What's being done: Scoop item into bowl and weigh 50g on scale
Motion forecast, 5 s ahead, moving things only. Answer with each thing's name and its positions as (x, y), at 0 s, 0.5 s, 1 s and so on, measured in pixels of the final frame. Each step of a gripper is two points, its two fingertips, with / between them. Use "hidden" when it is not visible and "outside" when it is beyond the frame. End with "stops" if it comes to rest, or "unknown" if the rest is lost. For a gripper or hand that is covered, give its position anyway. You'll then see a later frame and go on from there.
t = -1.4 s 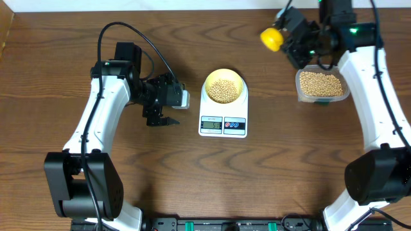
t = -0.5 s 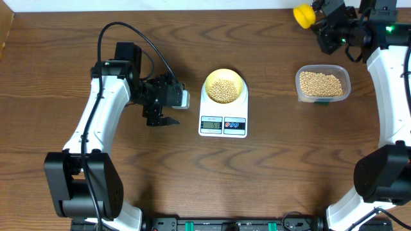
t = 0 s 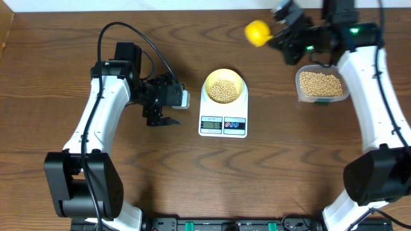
yellow plastic scoop: (266, 37) (254, 52) (242, 66) (230, 81) (231, 85) (229, 88) (227, 83) (227, 84) (226, 85) (228, 84) (234, 77)
robot's right gripper: (266, 45)/(266, 45) (235, 71)/(235, 71) (230, 79)/(230, 79) (233, 85)/(233, 85) (234, 89)/(234, 89) (232, 92)/(232, 92) (230, 86)/(230, 86) (233, 90)/(233, 90) (229, 92)/(229, 92) (233, 88)/(233, 88) (240, 81)/(240, 81)

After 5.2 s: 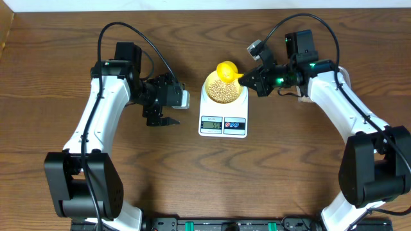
yellow plastic scoop: (236, 75) (235, 72) (235, 69) (236, 66) (238, 63) (250, 60) (275, 57) (301, 55) (313, 68) (326, 81) (326, 81)
robot's right gripper: (239, 81)/(239, 81) (238, 77)/(238, 77) (238, 76)/(238, 76) (238, 72)/(238, 72) (240, 68)/(240, 68) (241, 64)/(241, 64) (247, 54)/(247, 54) (303, 59)/(303, 59) (329, 73)/(329, 73) (321, 86)/(321, 86) (320, 77)/(338, 80)

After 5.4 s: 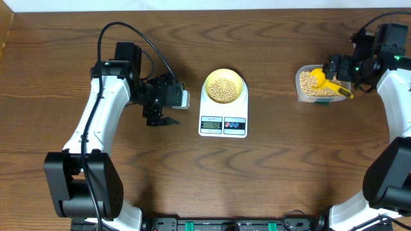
robot's right gripper: (323, 67)/(353, 71) (291, 66)/(315, 67) (283, 66)/(308, 66) stops

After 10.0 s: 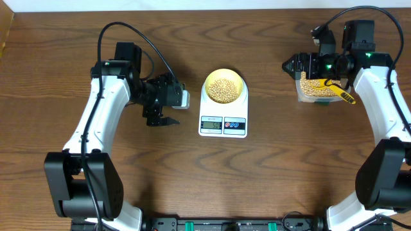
robot's right gripper: (283, 66)/(308, 66) (283, 66)/(308, 66) (283, 66)/(308, 66) (283, 66)/(308, 66) (300, 50)/(333, 43) (314, 70)/(354, 59) (311, 113)/(351, 102) (301, 141)/(340, 125) (308, 134)/(351, 121) (303, 128)/(341, 121) (302, 131)/(337, 126)

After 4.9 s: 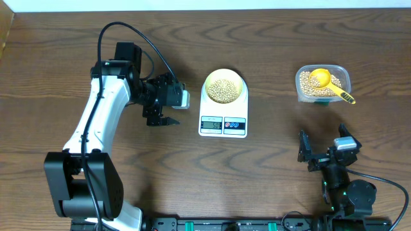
robot's left gripper: (181, 90)/(177, 121) (181, 90)/(177, 121) (181, 90)/(177, 121) (181, 90)/(177, 121) (181, 90)/(177, 121) (181, 90)/(177, 121) (181, 90)/(177, 121) (181, 90)/(177, 121) (182, 90)/(178, 121) (183, 83)/(179, 118) (171, 96)/(166, 133)

